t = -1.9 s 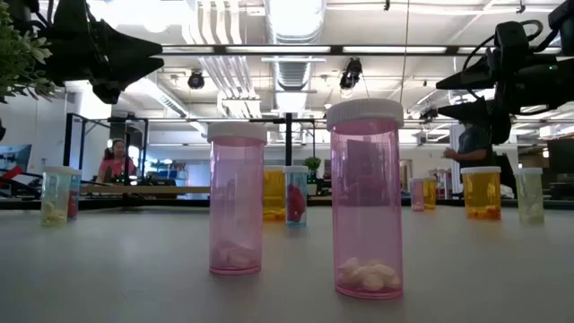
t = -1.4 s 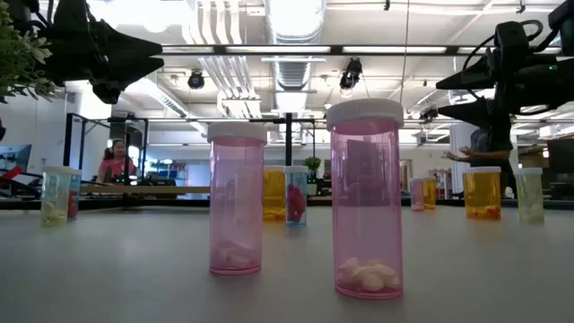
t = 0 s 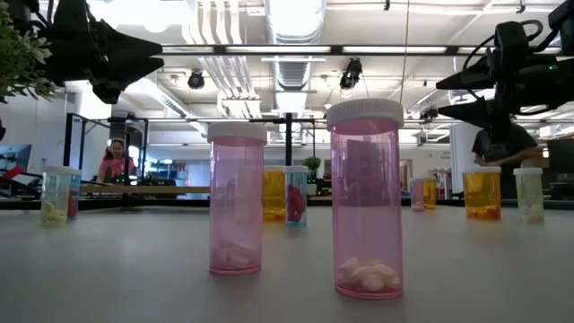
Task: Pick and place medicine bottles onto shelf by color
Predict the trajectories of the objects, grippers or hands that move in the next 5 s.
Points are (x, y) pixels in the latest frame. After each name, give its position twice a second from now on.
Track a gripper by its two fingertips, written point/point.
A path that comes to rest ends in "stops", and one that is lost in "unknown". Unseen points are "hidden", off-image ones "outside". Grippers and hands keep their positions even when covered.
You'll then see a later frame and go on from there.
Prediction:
robot's left gripper: (168, 73)/(167, 63) (168, 73)/(167, 63) (168, 73)/(167, 63) (168, 73)/(167, 63) (168, 73)/(167, 63) (168, 73)/(167, 63) (163, 34)/(162, 22) (175, 26)/(176, 14) (177, 54)/(184, 42) (181, 71)/(193, 61) (155, 98)/(173, 92)

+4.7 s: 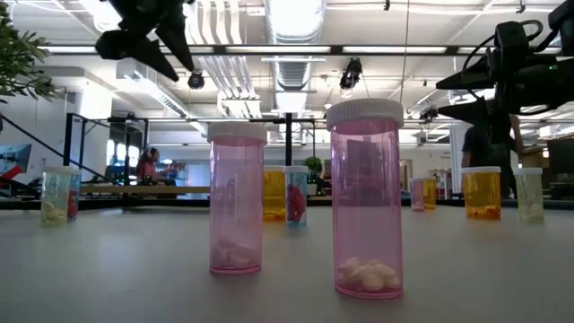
blue bottle with red pills: (67, 195) (67, 195) (67, 195) (67, 195) (67, 195) (67, 195) (67, 195) (72, 192) (83, 185) (116, 165) (134, 153)
robot's left gripper: (177, 80)/(190, 72) (133, 106)/(155, 103) (89, 117)/(116, 118) (60, 120)/(98, 124) (36, 152)/(101, 156) (17, 178)/(87, 182) (31, 183)/(79, 186) (51, 184)/(71, 185) (63, 178)/(83, 178) (107, 154)/(122, 153) (129, 144)/(140, 144)

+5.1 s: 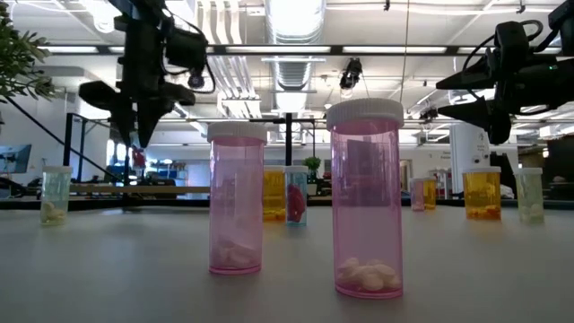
blue bottle with red pills: (137, 151) (152, 153) (155, 152) (152, 159) (147, 169) stops
robot's left gripper: (129, 145)/(139, 145) (149, 146)/(153, 147) (153, 147)/(156, 148) (145, 151)/(149, 152) (142, 163)/(147, 165) stops

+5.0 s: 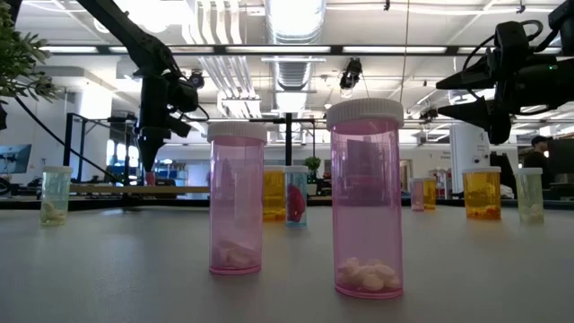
robot's left gripper: (145, 167)/(146, 168) (143, 167)/(144, 168) (145, 167)/(146, 168) (144, 167)/(147, 169) (144, 165)/(148, 167) (151, 157)/(155, 159) (170, 139)/(176, 140) (175, 118)/(188, 115) (167, 109)/(182, 105) (142, 92)/(158, 89) (81, 90)/(107, 92)

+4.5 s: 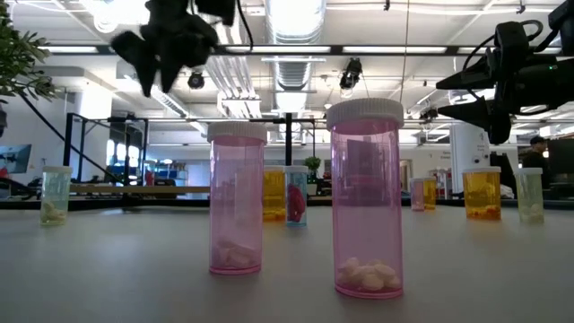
pale yellow pill bottle: (56, 196) (56, 196) (56, 196) (56, 196) (56, 196) (54, 196) (73, 187) (108, 171) (152, 152) (163, 148) (172, 158)
robot's left gripper: (142, 92)/(158, 89) (81, 90)/(107, 92) (47, 123)/(84, 129) (22, 147)/(63, 154) (30, 165)/(69, 171) (27, 178)/(64, 183) (40, 180)/(61, 183) (105, 158)/(123, 159) (144, 141)/(156, 142) (158, 141)/(165, 141) (167, 156)/(172, 157)

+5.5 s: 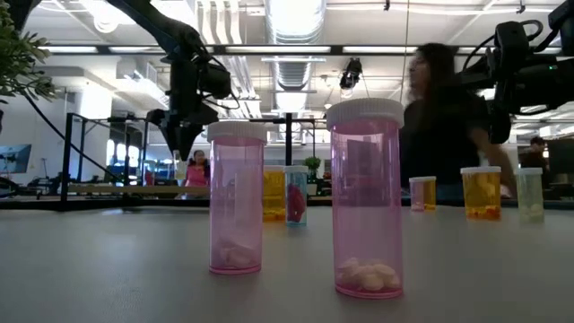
robot's left gripper: (176, 157)/(181, 158) (180, 163)/(185, 164) (175, 165)/(181, 166) (176, 165)/(182, 166) (177, 165)/(184, 166) (176, 165)/(186, 166) (181, 147)/(194, 146) (208, 93)/(219, 90) (214, 50)/(223, 47) (178, 57)/(188, 49) (173, 46)/(182, 36)

